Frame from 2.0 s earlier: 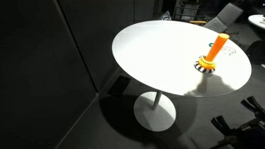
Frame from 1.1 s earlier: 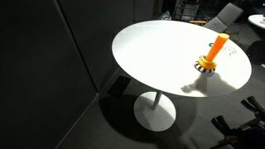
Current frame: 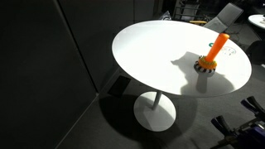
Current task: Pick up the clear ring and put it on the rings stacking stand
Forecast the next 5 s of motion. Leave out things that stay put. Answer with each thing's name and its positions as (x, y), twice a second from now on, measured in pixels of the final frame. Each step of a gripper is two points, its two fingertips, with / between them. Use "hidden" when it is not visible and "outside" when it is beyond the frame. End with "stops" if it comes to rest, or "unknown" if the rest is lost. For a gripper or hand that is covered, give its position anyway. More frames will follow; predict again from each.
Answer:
gripper: outside outside (246, 2)/(223, 2) (242, 14)/(220, 14) (240, 23)/(219, 24) (239, 23)/(218, 23) (229, 37)/(210, 37) (221, 46)/(204, 45) (218, 50)/(202, 49) (217, 47)/(201, 45) (217, 45)/(202, 44)

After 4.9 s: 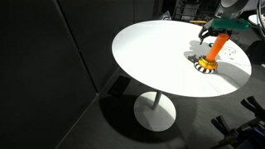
gripper: (217, 46)/(201, 44) (220, 45)/(205, 44) (225, 47)/(209, 46) (226, 49)/(211, 48) (228, 49)/(212, 49) (228, 50)/(213, 49) (229, 49)/(214, 49) (233, 47)/(217, 46) (232, 48)/(217, 47) (232, 48)/(217, 47) (234, 49)/(219, 47)

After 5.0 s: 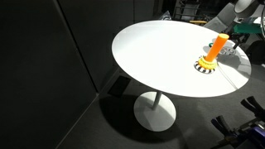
clear ring: (228, 51) (228, 51) (229, 51) (229, 51) (229, 48) (228, 38) (227, 30) (228, 26) (231, 27) (233, 31) (232, 34)
gripper: (234, 49)/(219, 47) (237, 51)/(221, 50) (237, 52)/(222, 51) (236, 52)/(222, 51) (236, 49)/(221, 48) (235, 39)/(220, 39) (235, 30)/(219, 30) (235, 26)/(218, 26) (238, 26)/(222, 27) (239, 31)/(223, 33) (237, 33)/(221, 35)

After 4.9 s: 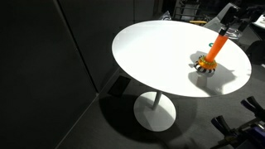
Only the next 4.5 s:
clear ring: (233, 34) (229, 35) (226, 37) (220, 47) (211, 58) stops
gripper: (238, 33)/(222, 35) (234, 33)/(218, 35) (232, 37)/(217, 40) (232, 39)/(216, 43) (231, 37)/(215, 38) (236, 30)/(220, 30) (244, 27)/(227, 28) (248, 33)/(230, 34) (247, 43)/(230, 44) (245, 47)/(228, 48)

